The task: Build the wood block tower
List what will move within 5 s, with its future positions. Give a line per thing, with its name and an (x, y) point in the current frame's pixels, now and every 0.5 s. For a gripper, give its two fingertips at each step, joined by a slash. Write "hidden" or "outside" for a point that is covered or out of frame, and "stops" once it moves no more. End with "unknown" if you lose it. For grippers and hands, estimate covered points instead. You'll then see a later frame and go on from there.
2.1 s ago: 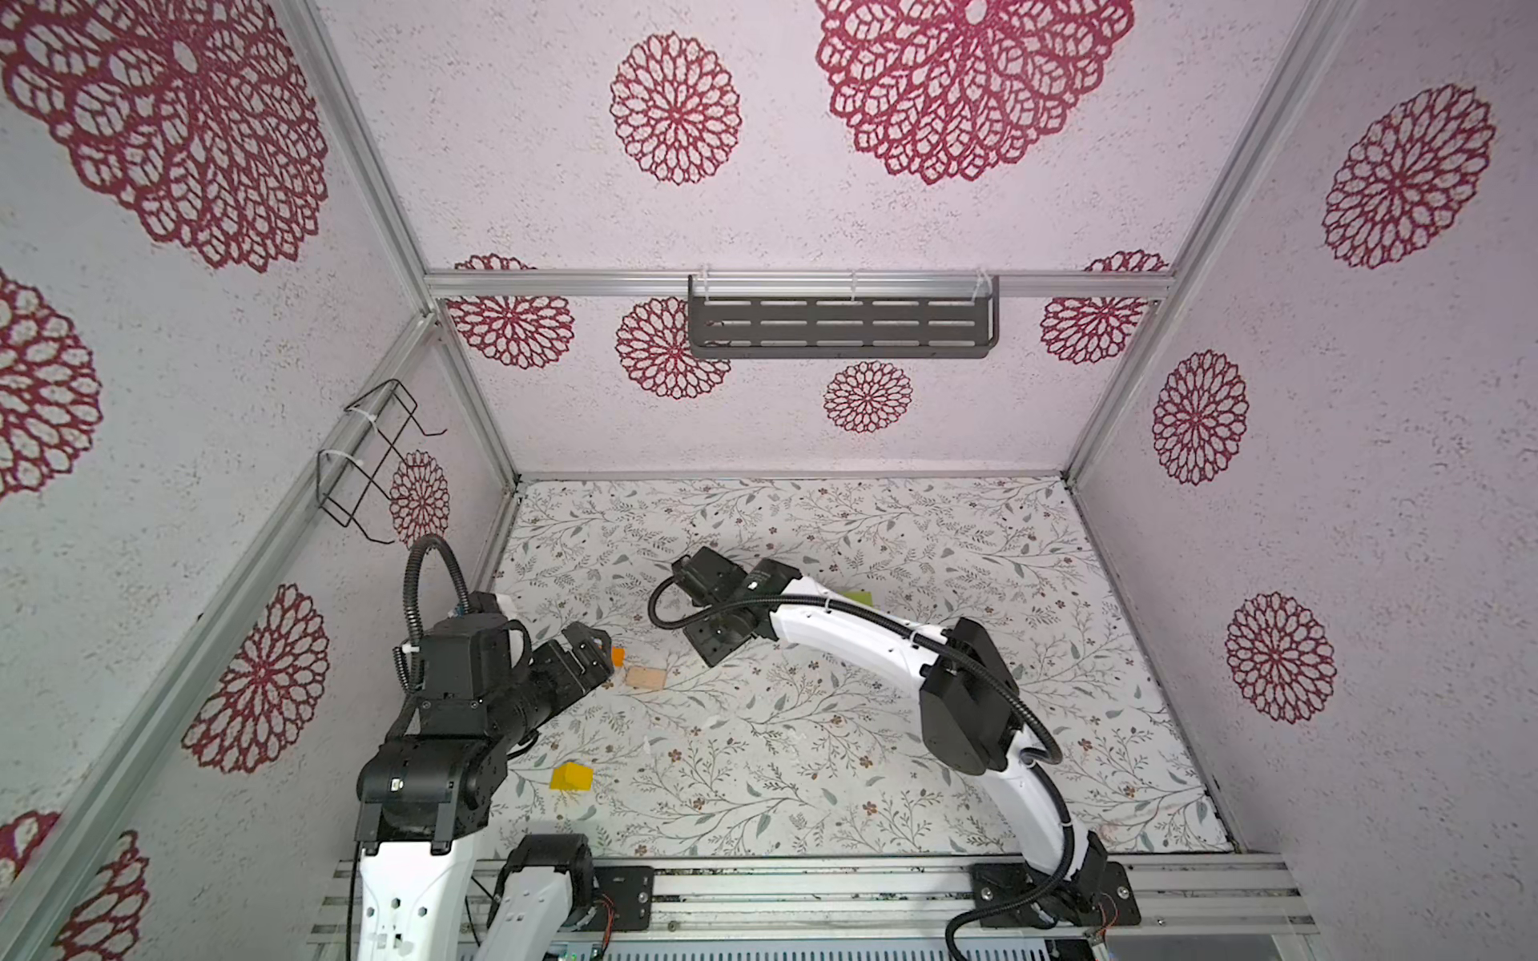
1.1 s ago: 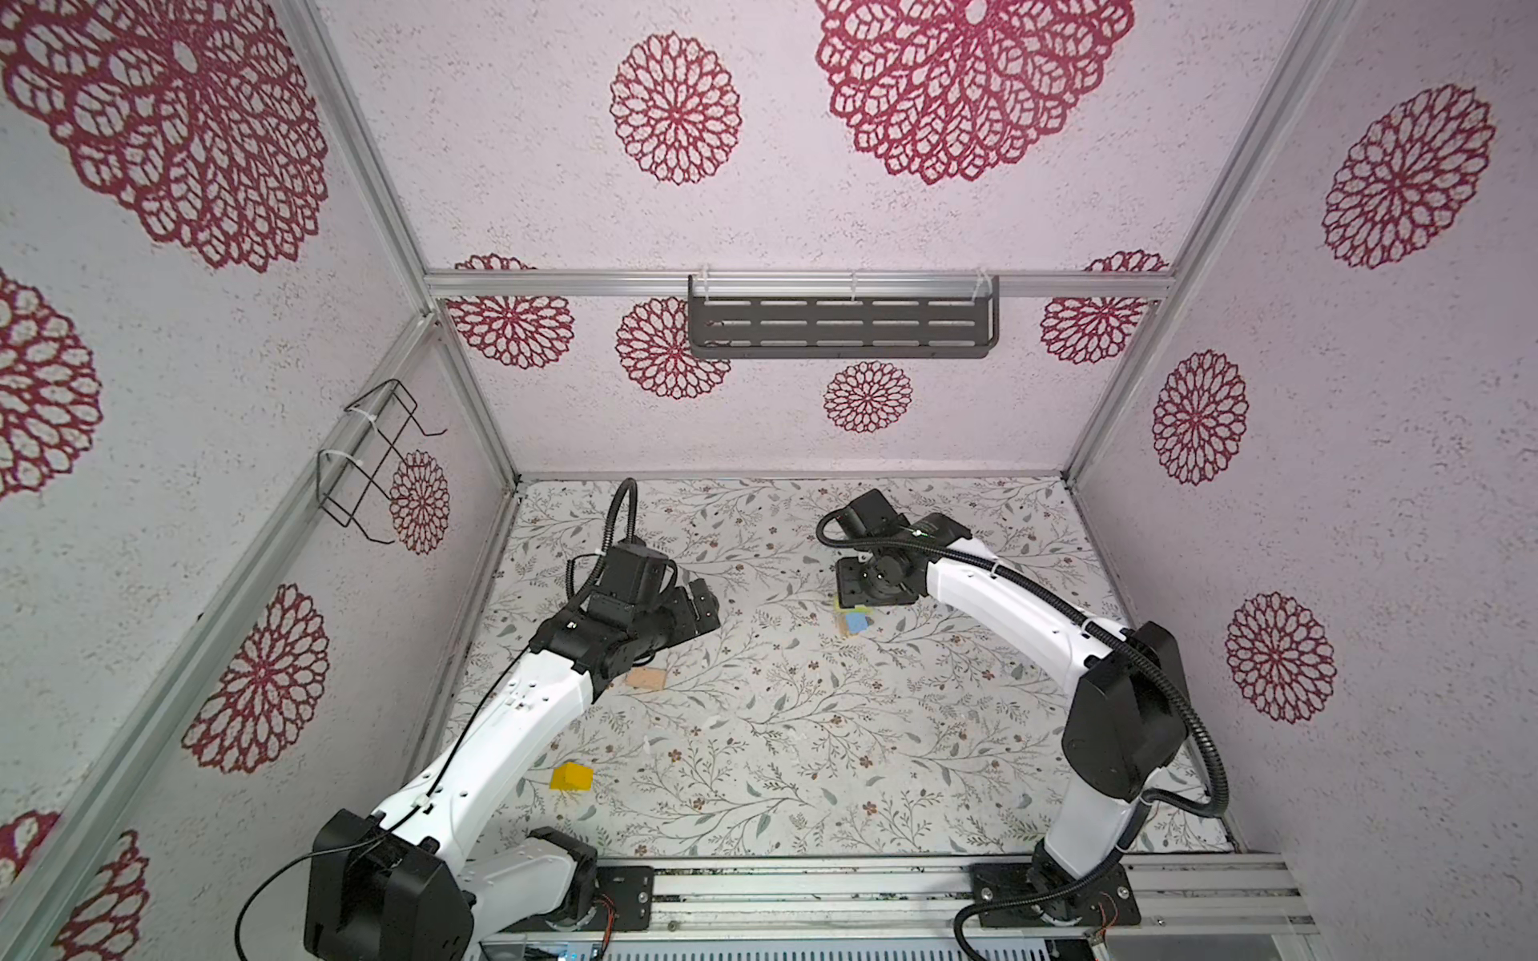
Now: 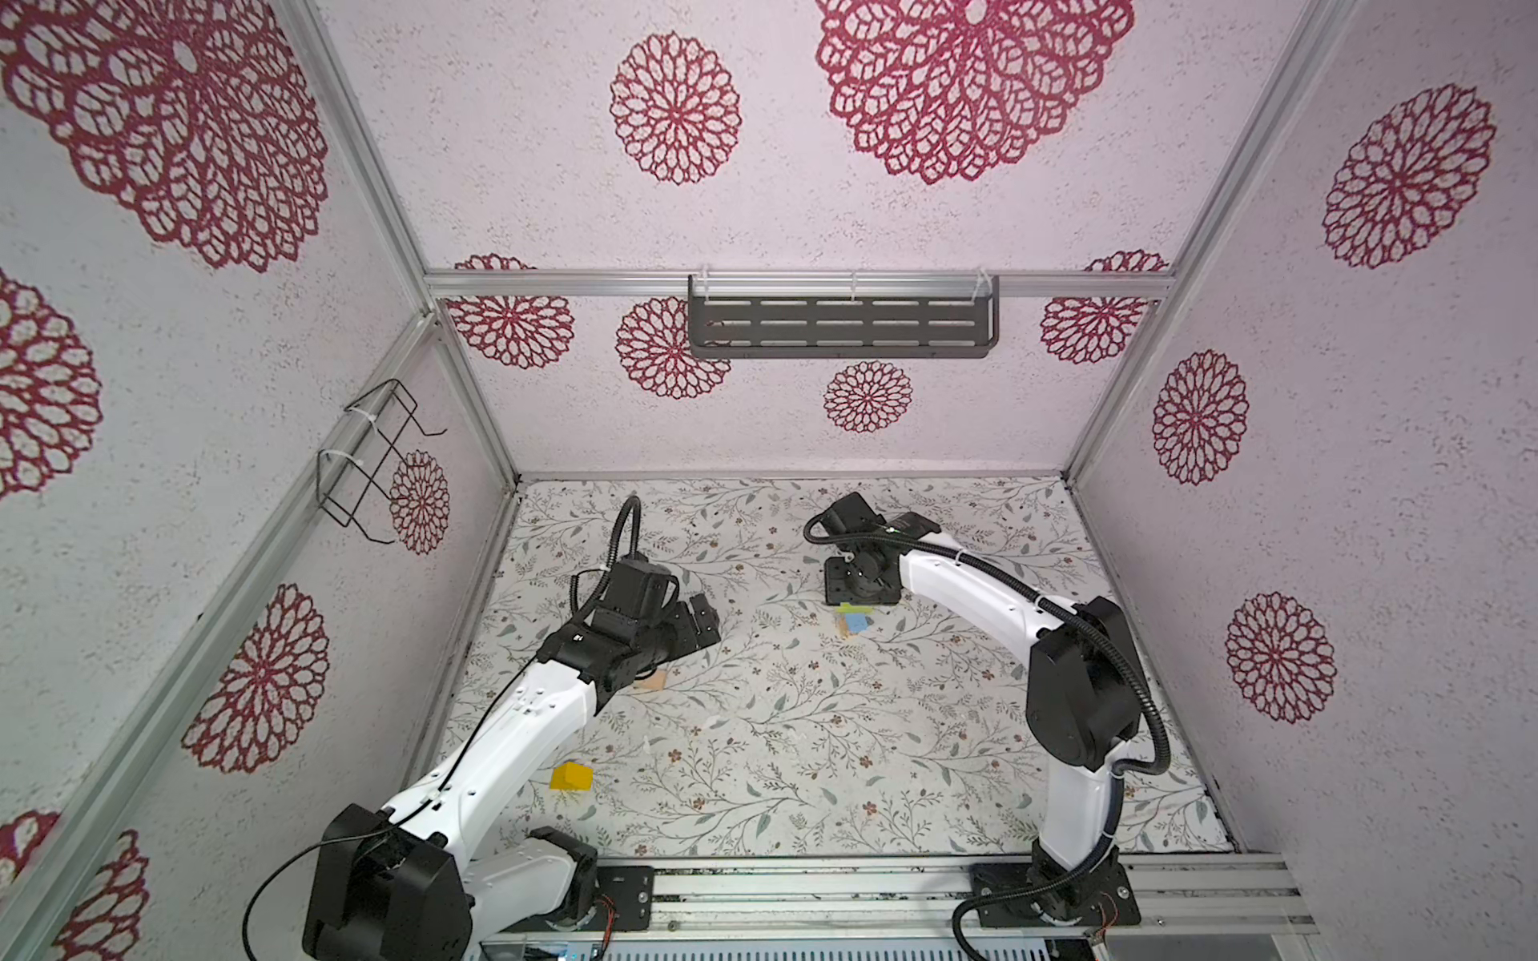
robot's left gripper: (662, 640)/(717, 618) (663, 640)/(718, 617) (662, 640)/(718, 617) (662, 639)/(718, 617) (662, 639)/(717, 617) (640, 647)/(690, 622) (615, 697)/(653, 671) (619, 714)/(662, 680) (626, 688)/(668, 655) (639, 661)/(678, 634) (644, 672)/(680, 655)
robot's right gripper: (834, 591)/(871, 591) (835, 592)/(871, 591) (834, 592)/(871, 591) (833, 593)/(872, 592) (829, 590)/(873, 589) (829, 577)/(888, 571) (849, 580)/(909, 571) stops

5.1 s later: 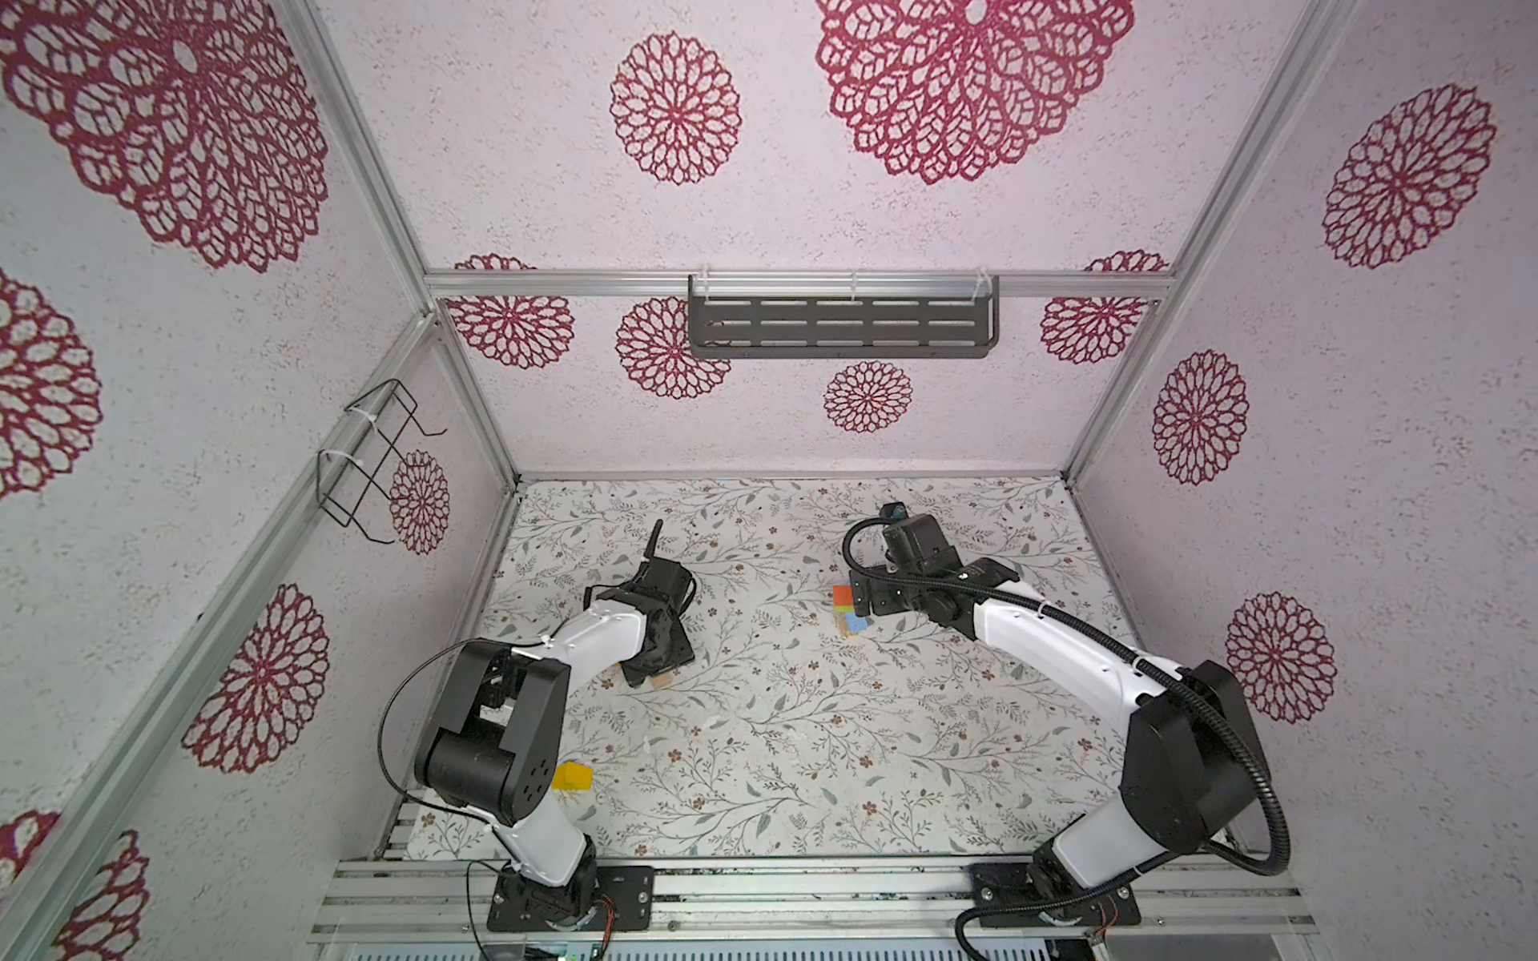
natural wood block: (654, 675) (655, 675) (658, 673) (666, 664) (674, 655) (713, 608) hidden hidden (849, 584) stops
robot's left gripper: (643, 671)/(677, 656) (645, 671)/(674, 659) (646, 673)/(672, 662) (650, 672)/(669, 664) (657, 655)/(676, 648) (704, 597)/(725, 593) (770, 573)/(790, 571) (821, 568)/(842, 566) (840, 578)/(861, 577) stops
robot's right gripper: (855, 587)/(912, 578) (853, 587)/(910, 577) (853, 587)/(910, 577) (854, 589)/(910, 579) (881, 592)/(937, 591) (925, 598)/(976, 614) stops

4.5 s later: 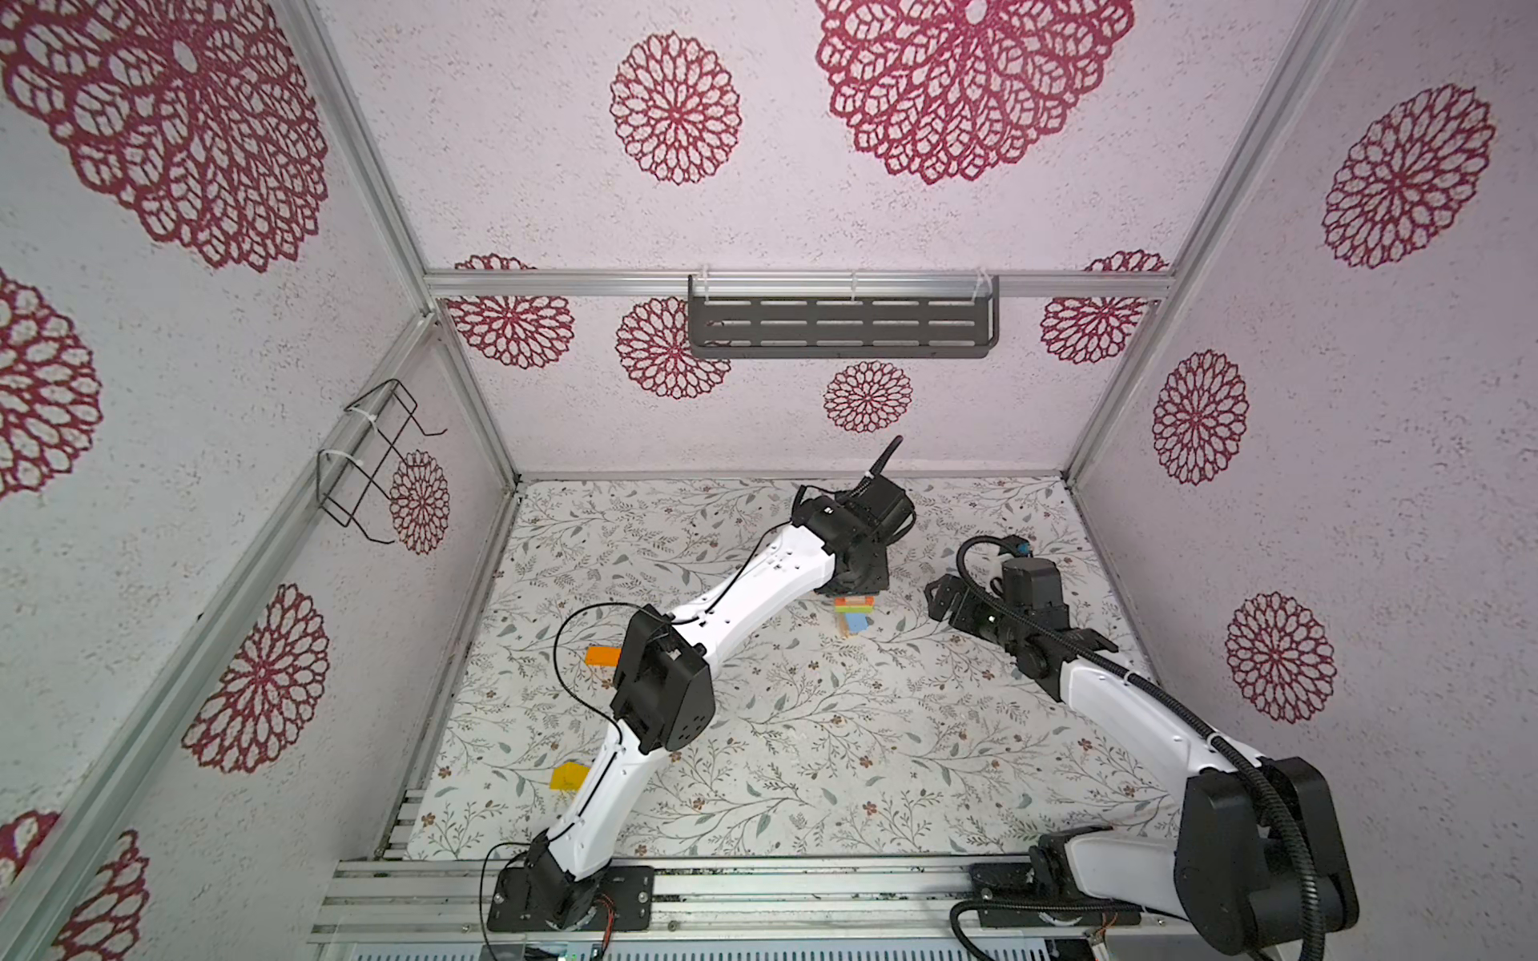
robot's left gripper: (846, 584)/(866, 582) (845, 586)/(865, 585) (844, 593)/(864, 592) (844, 593)/(864, 592) (842, 592)/(862, 590) (841, 592)/(863, 590) (838, 592)/(867, 590) (808, 579)/(870, 575) (680, 593)/(744, 573) (568, 642)/(629, 603) (524, 665)/(585, 620)
robot's right gripper: (927, 589)/(976, 609) (928, 589)/(977, 608) (928, 589)/(977, 608) (928, 588)/(977, 608) (928, 588)/(977, 608) (927, 588)/(976, 608) (927, 588)/(975, 608) (930, 591)/(979, 609) (896, 563)/(945, 567) (743, 575)/(787, 558) (648, 634)/(682, 607)

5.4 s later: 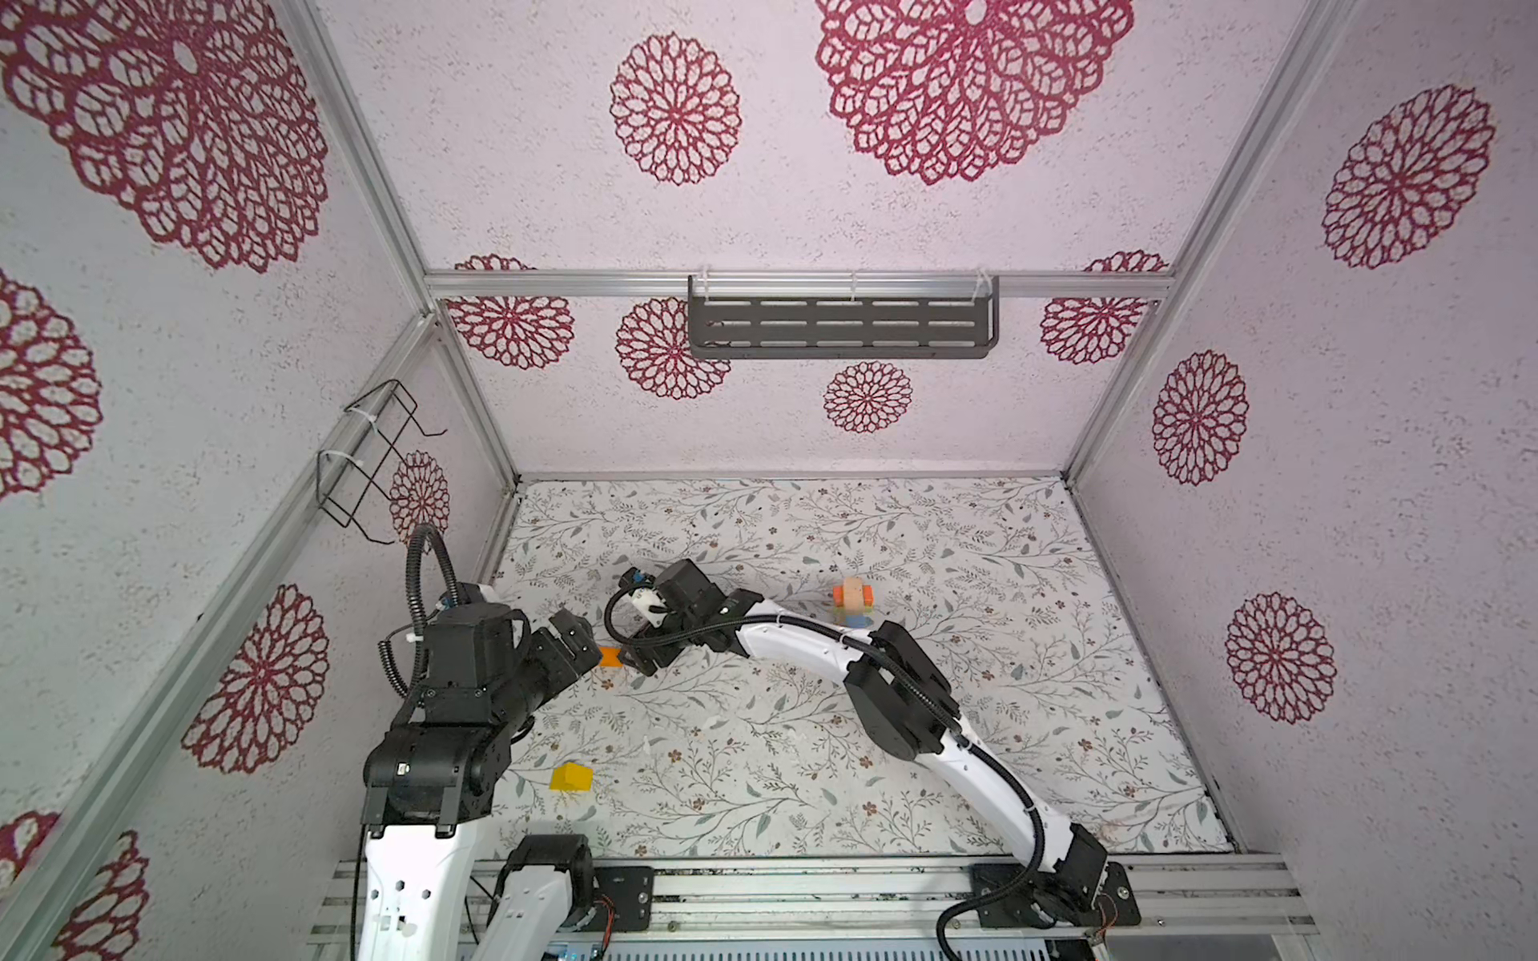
orange block: (606, 653) (606, 653) (605, 654) (604, 659) (616, 645) (677, 607) (745, 584) hidden hidden hidden hidden
robot's left gripper: (527, 667)/(588, 624) (528, 670)/(589, 628) (521, 666)/(584, 623) (523, 668)/(586, 626) (524, 666)/(589, 624) (540, 653)/(602, 615) (593, 645)/(652, 615) (647, 627)/(704, 603) (666, 626)/(722, 605) stops
robot's right gripper: (619, 658)/(649, 628) (599, 666)/(627, 633) (599, 672)/(616, 648) (601, 672)/(609, 659) (618, 670)/(627, 657) (670, 622)/(684, 610) (794, 586)/(813, 583) (850, 578)/(868, 578) (855, 578)/(873, 579) (847, 586)/(865, 586) (846, 587)/(864, 588)

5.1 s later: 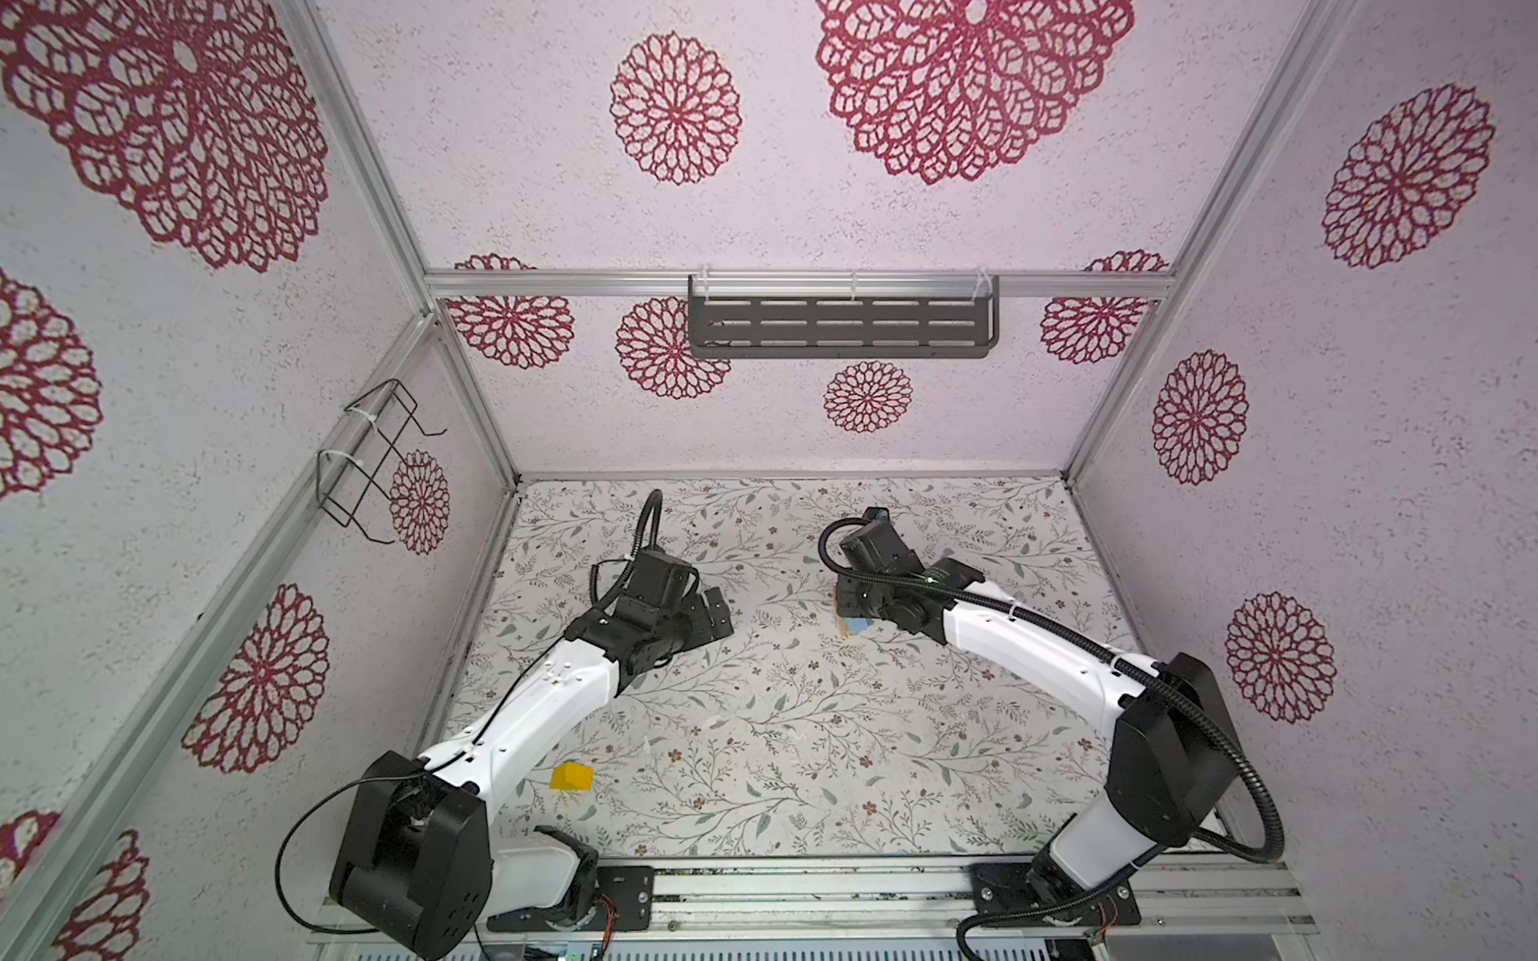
robot's left gripper: (672, 632)/(728, 612) (672, 634)/(728, 614) (672, 634)/(727, 614) (672, 634)/(727, 614) (671, 634)/(727, 614) (669, 633)/(726, 614) (668, 634)/(724, 614) (664, 635)/(721, 615) (659, 646)/(715, 626) (652, 664)/(709, 642) (656, 663)/(712, 642)
robot's right gripper: (846, 588)/(864, 589) (847, 593)/(865, 594) (846, 595)/(864, 595) (846, 595)/(863, 595) (845, 593)/(862, 594) (845, 594)/(863, 594) (840, 597)/(871, 598) (840, 598)/(875, 598) (838, 640)/(865, 633) (824, 680)/(849, 668) (828, 691)/(854, 676)

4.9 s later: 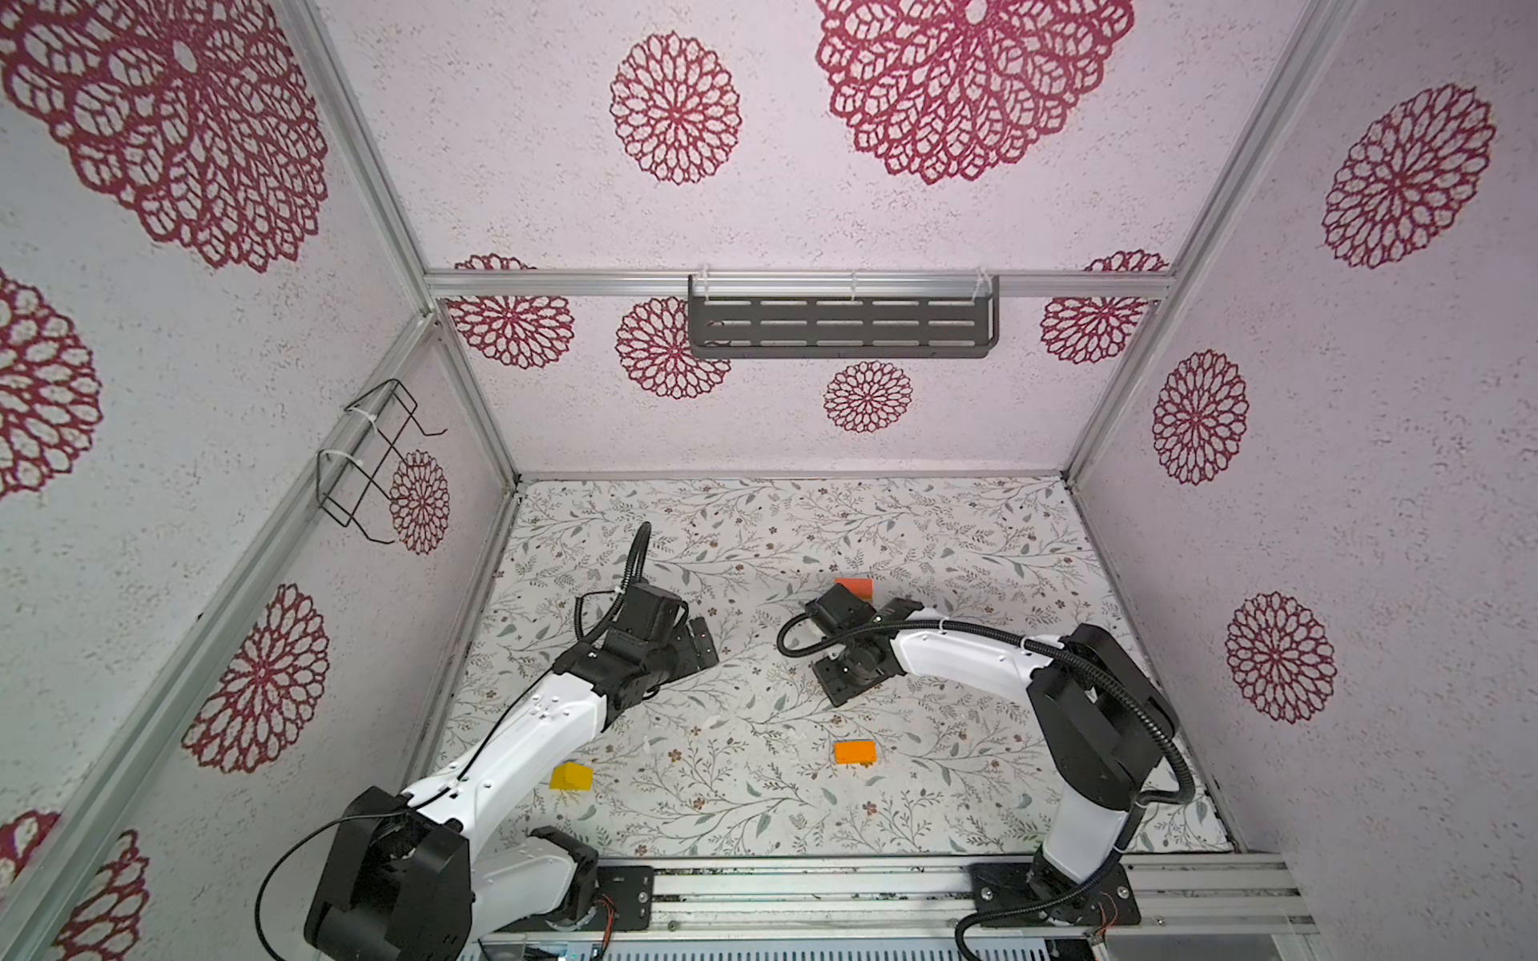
robot's right gripper: (826, 691)/(853, 676) (829, 691)/(853, 678) (832, 692)/(847, 683) (817, 621)/(834, 615) (853, 599)/(871, 596) stops

